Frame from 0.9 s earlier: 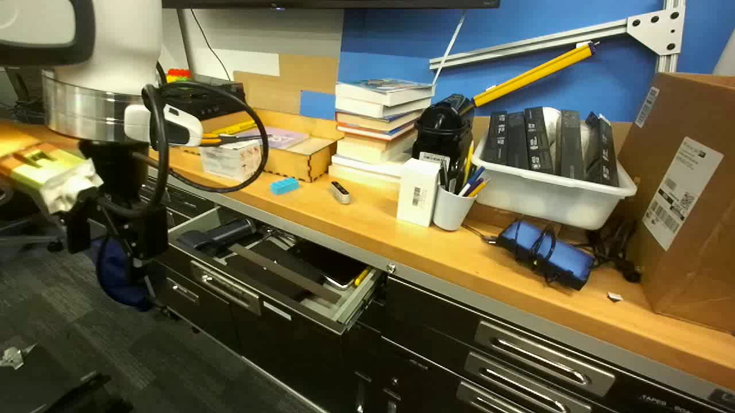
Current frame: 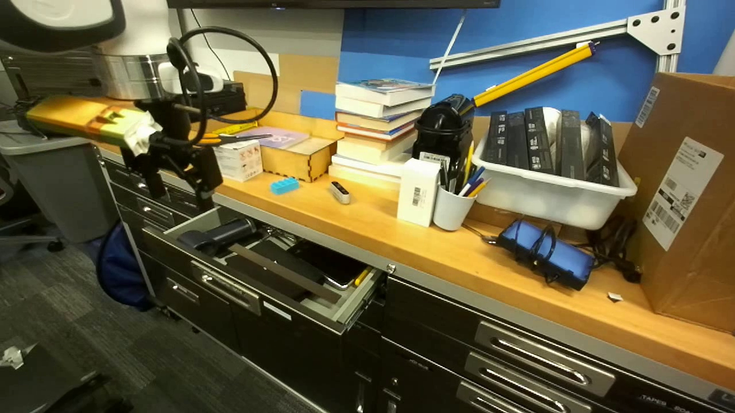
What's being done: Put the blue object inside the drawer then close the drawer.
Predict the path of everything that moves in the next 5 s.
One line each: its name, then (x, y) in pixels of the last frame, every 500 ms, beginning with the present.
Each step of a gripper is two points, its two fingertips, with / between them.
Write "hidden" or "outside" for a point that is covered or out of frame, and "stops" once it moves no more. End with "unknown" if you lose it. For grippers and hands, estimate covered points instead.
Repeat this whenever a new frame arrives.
blue toy block: (285, 186) (285, 186) (285, 186) (285, 186) (283, 187) (272, 204) (255, 237) (257, 251) (259, 266) (264, 269) (271, 265)
gripper: (205, 211)/(161, 199) (246, 177)/(213, 176) (274, 179)/(250, 178) (285, 187)/(267, 182) (290, 185)/(283, 183) (278, 201)/(271, 198) (260, 237)/(255, 233) (259, 243)/(251, 236) (242, 266)/(226, 251) (229, 312)/(206, 294) (257, 309)/(236, 291)

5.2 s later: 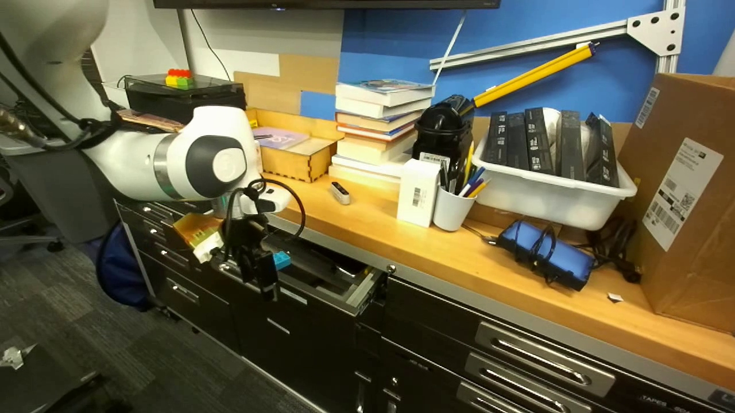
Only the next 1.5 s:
blue toy block: (274, 263) (293, 245) hidden hidden
black drawer with silver handle: (283, 265) (295, 257) stops
gripper: (268, 298)/(249, 281) (295, 272)/(279, 258) (304, 262)/(291, 247) (264, 229)/(249, 214)

